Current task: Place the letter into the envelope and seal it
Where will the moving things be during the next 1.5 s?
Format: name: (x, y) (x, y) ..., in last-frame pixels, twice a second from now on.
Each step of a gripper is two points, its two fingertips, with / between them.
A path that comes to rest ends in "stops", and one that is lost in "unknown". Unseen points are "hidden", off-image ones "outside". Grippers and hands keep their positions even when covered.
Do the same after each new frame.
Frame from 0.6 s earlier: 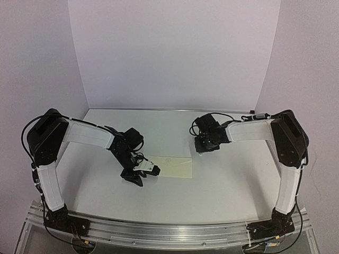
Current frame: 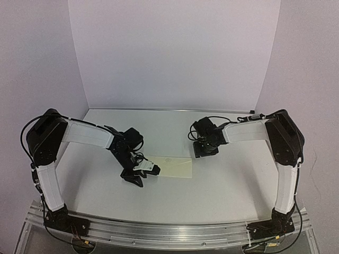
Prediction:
robot's left gripper: (146, 178)/(142, 186) (146, 172)/(142, 183) (121, 111)/(126, 117) (75, 143)/(91, 139)
robot's right gripper: (196, 153)/(205, 152) (190, 148)/(207, 145) (193, 100)/(210, 100) (260, 139)/(278, 143)

